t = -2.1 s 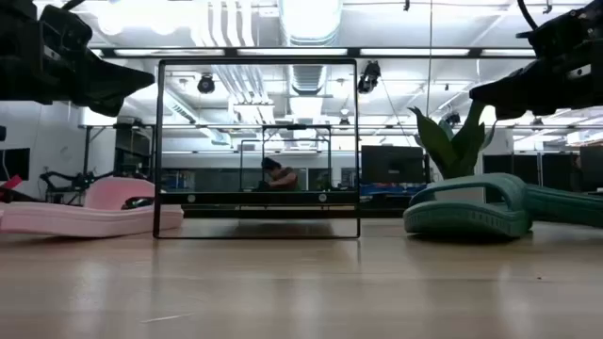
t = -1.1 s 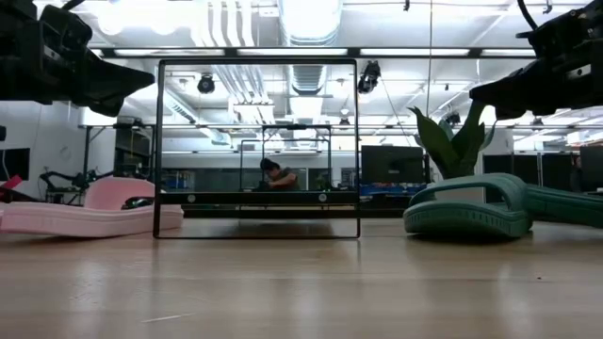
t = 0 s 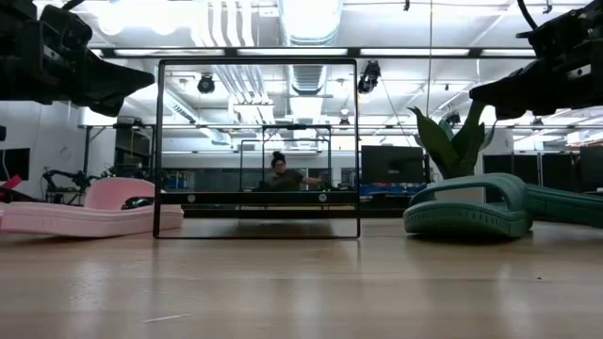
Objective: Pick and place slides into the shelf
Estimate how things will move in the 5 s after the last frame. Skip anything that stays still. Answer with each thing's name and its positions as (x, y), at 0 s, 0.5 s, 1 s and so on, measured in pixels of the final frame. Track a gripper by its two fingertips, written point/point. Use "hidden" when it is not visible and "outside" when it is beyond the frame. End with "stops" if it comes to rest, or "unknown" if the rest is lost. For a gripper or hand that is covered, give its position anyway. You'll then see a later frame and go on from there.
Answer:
robot's left gripper: (146, 86)/(146, 86) (146, 86)/(146, 86) (146, 86)/(146, 86) (146, 86)/(146, 86) (147, 71)/(147, 71) (144, 36)/(144, 36) (148, 43)/(148, 43) (153, 55)/(153, 55) (157, 66)/(157, 66) stops
robot's right gripper: (470, 95)/(470, 95) (470, 95)/(470, 95) (470, 95)/(470, 95) (470, 95)/(470, 95) (469, 54)/(469, 54) (458, 13)/(454, 18) (494, 17)/(480, 28) outside outside outside outside

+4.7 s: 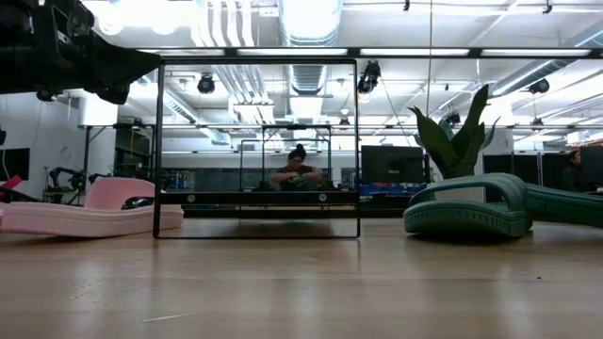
green slide sandal: (577, 204) (577, 205) (578, 189) (545, 101) (462, 29) (382, 2) hidden (305, 8) (283, 82) (274, 136) (277, 159)
robot's left gripper: (158, 69)/(158, 69) (158, 69)/(158, 69) (158, 69)/(158, 69) (158, 69)/(158, 69) (158, 70)/(158, 70) (156, 40)/(156, 40) (150, 19)/(150, 19) (150, 21)/(150, 21) (150, 22)/(150, 22) (152, 28)/(152, 28) (152, 28)/(152, 28)
robot's right gripper: outside outside outside outside outside outside outside outside (298, 83)/(298, 83) (291, 105)/(291, 105) (295, 141)/(295, 141)

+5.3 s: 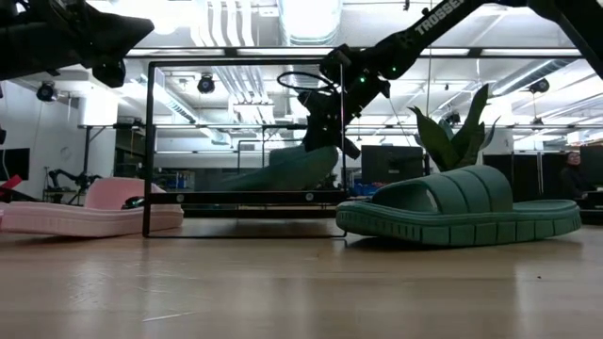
green slide sandal: (275, 172) (279, 176) (282, 180) stops
robot's left gripper: (152, 28)/(152, 28) (152, 28)/(152, 28) (152, 28)/(152, 28) (152, 29)/(152, 29) (153, 30)/(153, 30) (153, 31)/(153, 31) (154, 32)/(154, 32) (154, 34)/(154, 34) (154, 33)/(154, 33) (156, 42)/(156, 42) (156, 42)/(156, 42)
robot's right gripper: (301, 154)/(299, 152) (309, 161)/(303, 152) (328, 160)/(322, 151) (336, 137)/(334, 136) (339, 173)/(339, 173) (324, 185)/(324, 185) (314, 188)/(314, 188) (316, 182)/(316, 182) (347, 127)/(344, 128) (406, 92)/(411, 106) (448, 130)/(458, 150)

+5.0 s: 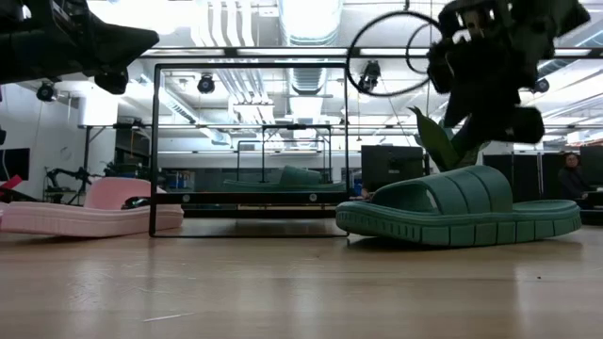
green slide sandal: (458, 211) (455, 208) (452, 205) (449, 202) (432, 107) (402, 37) (372, 19) hidden hidden hidden hidden
robot's left gripper: (156, 42)/(156, 42) (156, 44)/(156, 44) (156, 45)/(156, 45) (156, 44)/(156, 44) (156, 44)/(156, 44) (156, 44)/(156, 44) (142, 16)/(142, 16) outside outside outside outside
robot's right gripper: (448, 130)/(458, 150) (446, 158)/(458, 177) (419, 175)/(429, 195) (425, 168)/(425, 168) (414, 64)/(414, 64) (397, 40)/(397, 41) outside outside outside outside outside

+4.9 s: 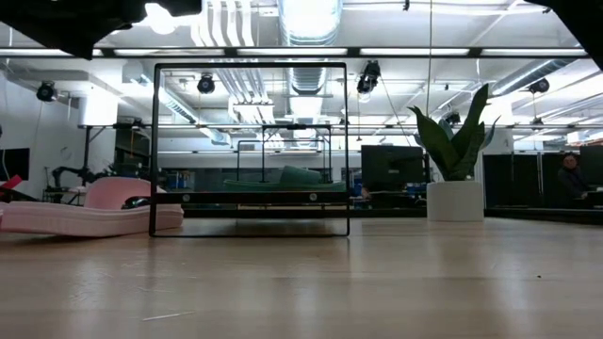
green slide sandal: hidden hidden hidden (158, 2) (179, 3) (250, 12) (266, 6) (266, 4) (255, 3) (240, 3) (266, 29)
robot's left gripper: outside outside outside outside outside (181, 0)/(179, 3) outside outside outside outside outside

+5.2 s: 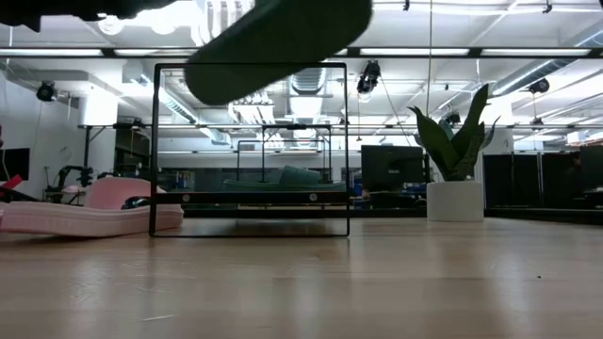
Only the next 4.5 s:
green slide sandal: (281, 42) (280, 83) (280, 123) (279, 163) (281, 170) (277, 182) stops
robot's left gripper: outside outside outside outside outside outside (164, 2)/outside (165, 9)/(143, 5) stops
robot's right gripper: (298, 7)/(298, 7) (284, 79)/(284, 79) (283, 118)/(283, 118) (299, 146)/(298, 146) (311, 156)/(302, 148) (331, 148)/(321, 139) (326, 133)/(318, 134) (315, 153)/(315, 153) (304, 175)/(304, 175) (296, 197)/(296, 197)

